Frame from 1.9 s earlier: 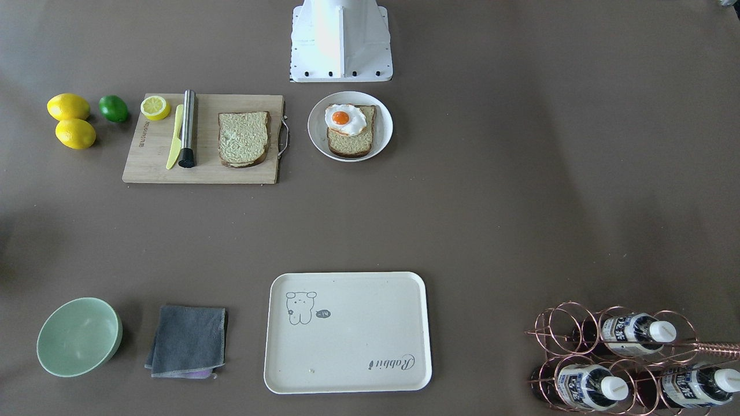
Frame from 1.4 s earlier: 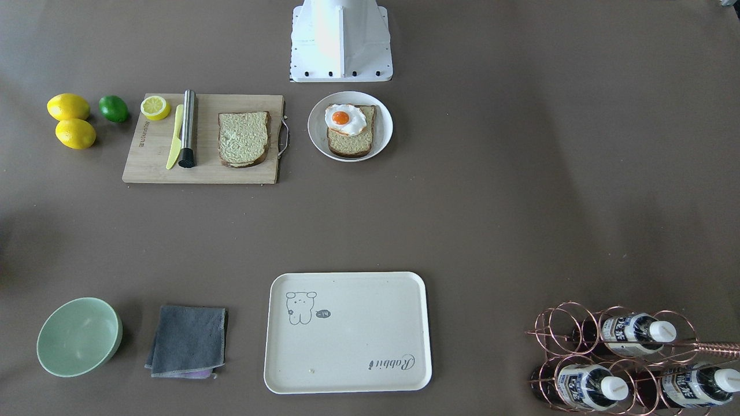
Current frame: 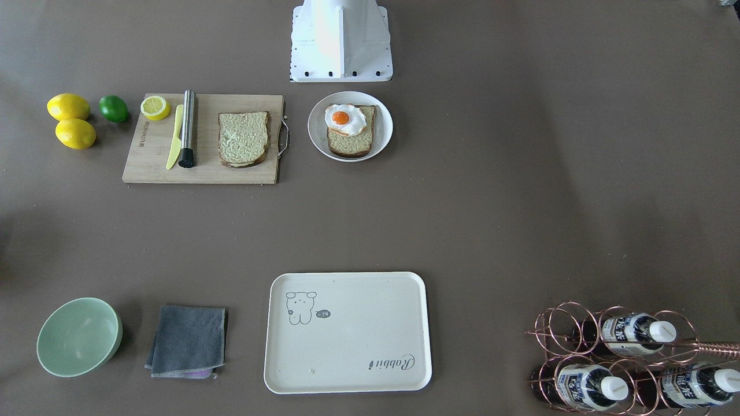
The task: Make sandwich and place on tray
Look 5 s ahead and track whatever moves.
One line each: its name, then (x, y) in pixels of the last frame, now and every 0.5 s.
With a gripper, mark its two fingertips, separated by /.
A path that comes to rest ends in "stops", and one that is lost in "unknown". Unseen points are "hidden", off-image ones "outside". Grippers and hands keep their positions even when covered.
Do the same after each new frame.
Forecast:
robot's left gripper: outside outside outside outside outside outside outside (739, 198)/(695, 178) (628, 194)/(585, 183) (517, 178)/(477, 168) (447, 153)/(410, 142)
robot's right gripper: outside outside outside outside outside outside outside outside outside (46, 130)/(5, 131) (143, 122)/(106, 120)

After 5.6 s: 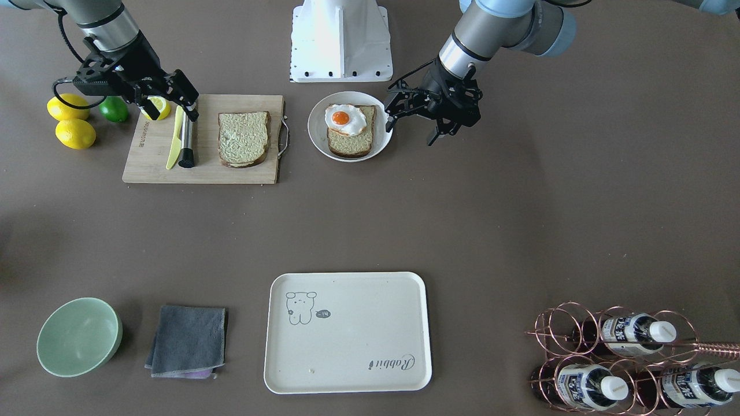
plain bread slice: (244, 139) (244, 139) (244, 139) (244, 139) (244, 139) (244, 139) (246, 139) (262, 135) (292, 124) (320, 122) (346, 120)
robot's right gripper: (211, 123)/(176, 123) (232, 125)/(200, 127) (232, 125)/(206, 128) (231, 126)/(209, 129) (233, 124)/(213, 127) (234, 123)/(217, 126) (228, 124)/(226, 124) (232, 114)/(230, 114) (271, 103)/(269, 104) (312, 98)/(310, 99) (329, 97)/(327, 98)

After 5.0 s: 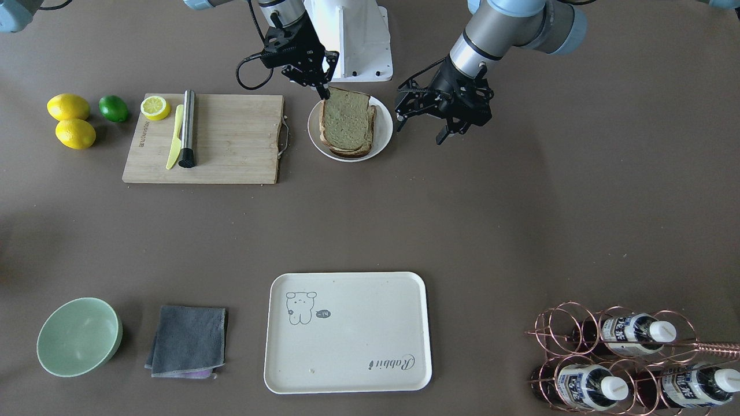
plain bread slice: (346, 120) (348, 121) (350, 123) (351, 124) (351, 124) (351, 124) (351, 124) (351, 124) (351, 125) (349, 131) (346, 136)
robot's left gripper: (434, 144)/(398, 132) (434, 144)/(398, 132) (434, 144)/(398, 132) (433, 143)/(396, 131) (431, 140)/(395, 128) (424, 129)/(389, 117) (420, 128)/(387, 118) (413, 131)/(387, 124) (399, 128)/(384, 124) (388, 129)/(382, 127) (385, 138)/(384, 137)
robot's right gripper: (328, 98)/(326, 98) (336, 96)/(334, 96) (335, 101)/(333, 101) (325, 111)/(296, 115) (247, 166)/(206, 163) (112, 202)/(59, 202) outside outside stops

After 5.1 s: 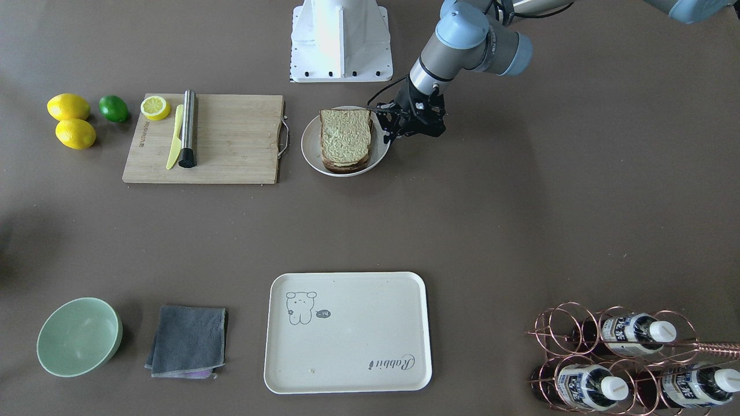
plain bread slice: (346, 138) (340, 206) (334, 275) (332, 311) (334, 316) (336, 322) stops
round white plate: (345, 141) (340, 209) (336, 276) (334, 311) (335, 317) (335, 322) stops
bread slice with fried egg: (345, 144) (339, 212) (334, 279) (333, 313) (334, 318) (336, 323) stops
robot's left gripper: (386, 143)/(385, 143) (378, 190)/(376, 190) (379, 269)/(378, 269) (388, 315)/(386, 315) (396, 317)/(370, 315) (461, 303)/(415, 298) (557, 208)/(514, 199) (683, 174)/(639, 162) outside/(738, 147) outside outside

